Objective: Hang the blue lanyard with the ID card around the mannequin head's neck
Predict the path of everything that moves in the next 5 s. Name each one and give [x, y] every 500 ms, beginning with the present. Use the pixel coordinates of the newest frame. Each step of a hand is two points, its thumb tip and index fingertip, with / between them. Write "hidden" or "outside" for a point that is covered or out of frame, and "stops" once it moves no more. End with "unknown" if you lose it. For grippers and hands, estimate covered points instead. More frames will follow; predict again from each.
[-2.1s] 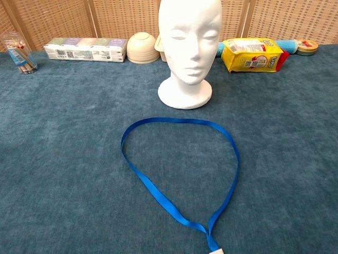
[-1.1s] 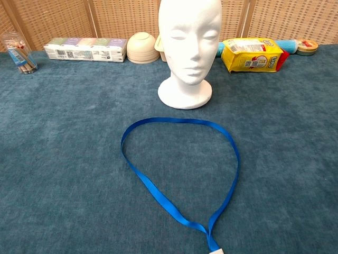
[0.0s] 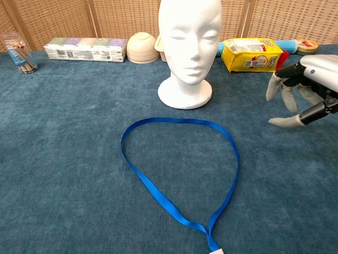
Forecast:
right robot hand: [269, 121]/[268, 99] [253, 131]/[255, 110] [242, 137]/[246, 117] [233, 139]/[238, 121] [228, 140]/[233, 122] [220, 141]/[226, 124] [221, 142]/[227, 125] [225, 140]/[232, 125] [231, 132]/[239, 123] [229, 132]/[238, 124] [228, 131]/[238, 127]

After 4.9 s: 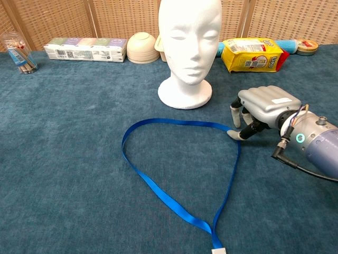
left robot hand: outside outside outside outside outside outside [53, 106]/[40, 88] [75, 115]/[62, 97] [94, 127]/[80, 113] [110, 133]/[96, 120] [125, 136]/[110, 124]
right robot hand: [228, 132]/[238, 126] [231, 130]/[240, 128] [233, 129]/[242, 129] [232, 128]/[241, 128] [231, 126]/[240, 127] [231, 125]/[240, 126] [233, 126]/[242, 127] [236, 128]/[244, 129] stops

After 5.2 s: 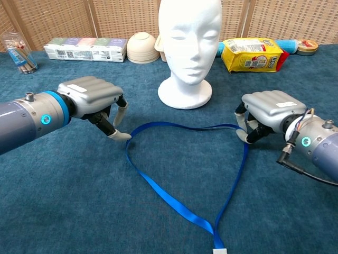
left robot hand: [130, 137]/[115, 125] [140, 134]/[125, 124] [142, 135]/[125, 124] [144, 136]/[126, 126] [145, 136]/[127, 126] [146, 137]/[129, 127] [146, 135]/[127, 125] [142, 129]/[126, 124] [138, 128]/[126, 125] stops

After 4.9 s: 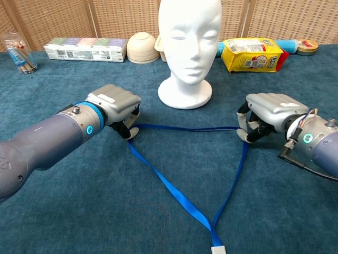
blue lanyard with ID card: [192, 181] [190, 178] [189, 171] [187, 159] [187, 134] [188, 102] [190, 72] [192, 55] [195, 49] stops
left robot hand: [137, 129]/[127, 128] [134, 126]/[124, 124] [130, 112]/[119, 111] [127, 84]/[114, 83] [125, 39]/[108, 38] outside outside outside outside outside outside
right robot hand: [237, 130]/[246, 131] [239, 125]/[246, 126] [241, 111]/[248, 112] [237, 84]/[245, 84] [236, 38]/[245, 36] outside outside outside outside outside outside

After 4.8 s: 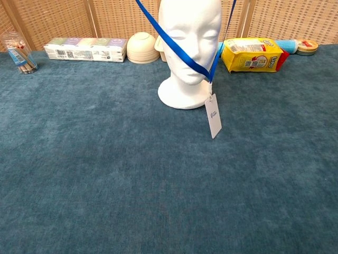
blue lanyard with ID card: [194, 47] [193, 47] [191, 51] [189, 56] [189, 63] [189, 94] stops

